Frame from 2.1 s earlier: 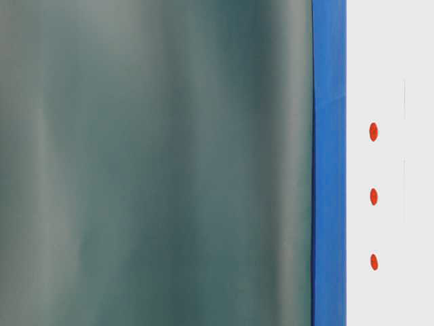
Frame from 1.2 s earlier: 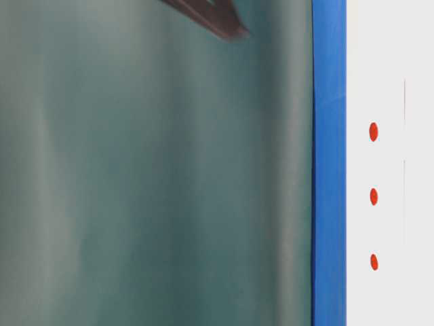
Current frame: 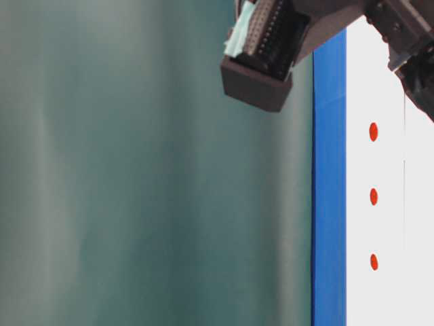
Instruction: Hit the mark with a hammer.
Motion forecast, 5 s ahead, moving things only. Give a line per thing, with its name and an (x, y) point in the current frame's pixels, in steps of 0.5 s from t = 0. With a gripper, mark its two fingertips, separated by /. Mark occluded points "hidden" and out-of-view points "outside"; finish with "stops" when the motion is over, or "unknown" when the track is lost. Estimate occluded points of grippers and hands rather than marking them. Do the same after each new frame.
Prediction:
wooden hammer: hidden hidden (365, 241) (298, 230) (258, 211) (225, 207) (181, 215) (160, 221) (155, 221) stops
right gripper: outside outside (388, 155)/(372, 165) (319, 175)/(306, 185) (276, 191)/(265, 197) (241, 197)/(227, 199) (198, 207)/(174, 207) (177, 213)/(149, 213) (172, 214)/(143, 216) stops

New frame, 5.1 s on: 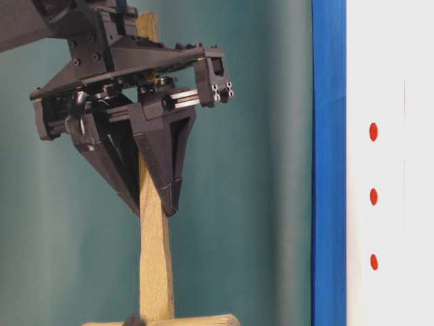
wooden hammer: (155, 221) (155, 220) (163, 220) (172, 221) (182, 221) (184, 221) (187, 219) (193, 212) (199, 204) (205, 196) (213, 192)
right gripper: (172, 214)/(143, 216) (173, 212)/(144, 214) (180, 203)/(145, 206) (188, 192)/(146, 197) (209, 177)/(167, 183) (218, 173)/(185, 175) (217, 171)/(198, 174) (219, 161)/(205, 164) (222, 148)/(209, 151) (225, 135)/(213, 138) (233, 128)/(222, 133)
left gripper: (136, 316)/(170, 314) (149, 284)/(172, 277) (160, 281)/(172, 279) (172, 283)/(174, 284) (188, 288)/(171, 293) (193, 291)/(168, 297) (195, 293)/(167, 298) outside outside outside outside

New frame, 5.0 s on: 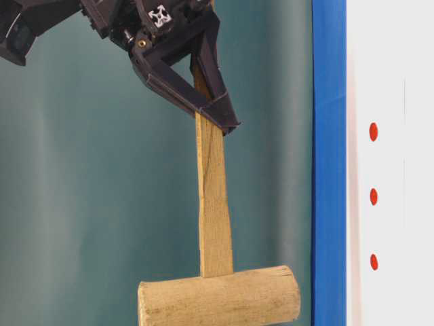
wooden hammer: (214, 192) (197, 178) (259, 178) (303, 170) (263, 149) (205, 126) (299, 105) (233, 79) (266, 57) (333, 37) (255, 58)
right gripper: (234, 128)/(222, 133) (219, 132)/(210, 136) (273, 124)/(263, 127) (325, 115)/(316, 119) (288, 94)/(278, 99) (228, 70)/(219, 76) (329, 48)/(320, 54) (261, 23)/(251, 29) outside outside (248, 5)/(239, 10)

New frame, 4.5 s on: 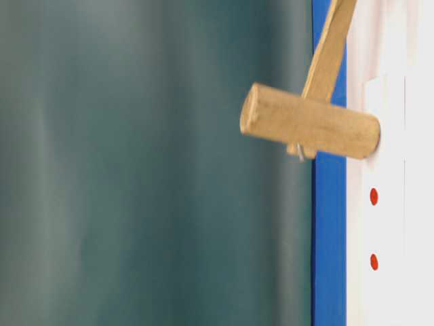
wooden hammer: (333, 37) (255, 58) (221, 92) (219, 144) (218, 185) (218, 186) (218, 187) (219, 188) (229, 189) (236, 191) (236, 192)
right gripper: outside (248, 5)/(239, 10) (245, 30)/(235, 36) (242, 86)/(232, 91) (241, 129)/(230, 134) (241, 129)/(230, 134) (241, 129)/(230, 134) (242, 129)/(231, 134) (241, 128)/(225, 132) (241, 129)/(221, 134) (241, 130)/(219, 137)
left gripper: outside outside outside outside outside (228, 299)/(209, 295) (227, 278)/(208, 276) (227, 265)/(209, 266) (232, 266)/(214, 267) (230, 266)/(225, 269) (215, 261)/(237, 271)

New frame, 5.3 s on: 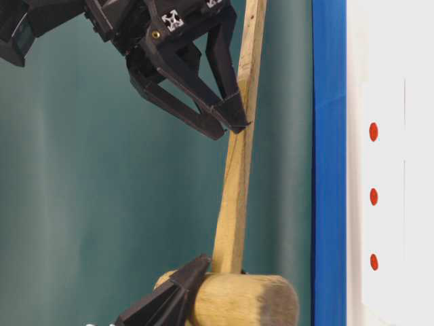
wooden hammer: (235, 192) (223, 196) (223, 198) (223, 198) (217, 198) (230, 166) (236, 156) (289, 163) (353, 172) (416, 182) hidden
right gripper: (241, 130)/(218, 138) (255, 131)/(225, 138) (271, 134)/(256, 141) (272, 134)/(256, 141) (266, 133)/(251, 140) (262, 94)/(247, 102) (263, 79)/(249, 89) (310, 79)/(298, 89) (367, 81)/(356, 90) (424, 83)/(414, 91) outside
left gripper: (205, 257)/(243, 272) (189, 262)/(233, 276) (187, 264)/(234, 279) (187, 264)/(233, 279) (161, 269)/(226, 285) outside outside outside outside outside outside

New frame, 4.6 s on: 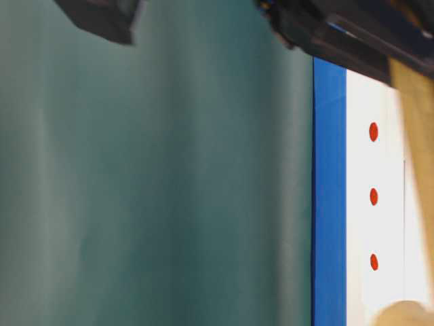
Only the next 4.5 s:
right gripper: (433, 83)/(424, 92) outside outside (433, 105)/(433, 117) (249, 99)/(237, 113) (163, 24)/(153, 47) outside outside outside outside

